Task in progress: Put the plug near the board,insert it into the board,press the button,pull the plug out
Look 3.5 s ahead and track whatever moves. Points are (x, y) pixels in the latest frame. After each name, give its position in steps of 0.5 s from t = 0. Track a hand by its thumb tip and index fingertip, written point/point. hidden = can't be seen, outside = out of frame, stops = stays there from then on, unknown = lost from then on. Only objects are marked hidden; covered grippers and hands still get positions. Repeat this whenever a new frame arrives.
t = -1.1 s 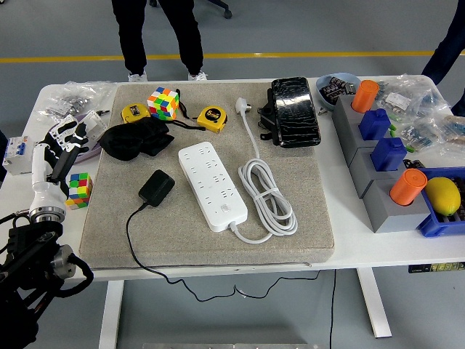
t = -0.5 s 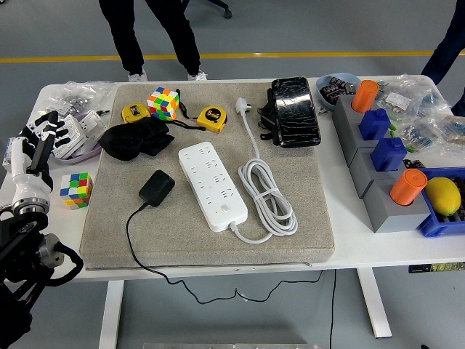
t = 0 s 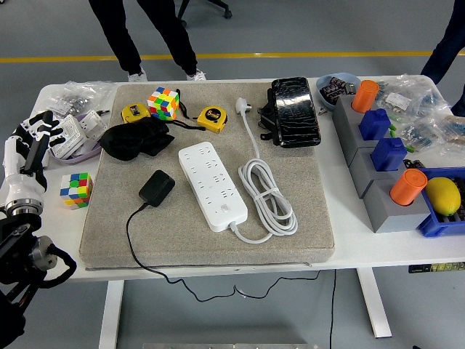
left robot hand: (49, 113)/(47, 114) (49, 117)/(49, 119) (45, 133)/(47, 134) (46, 141)/(48, 143) (47, 147)/(49, 150) (47, 145)/(50, 147) (49, 136)/(51, 138) (54, 128)/(56, 131)

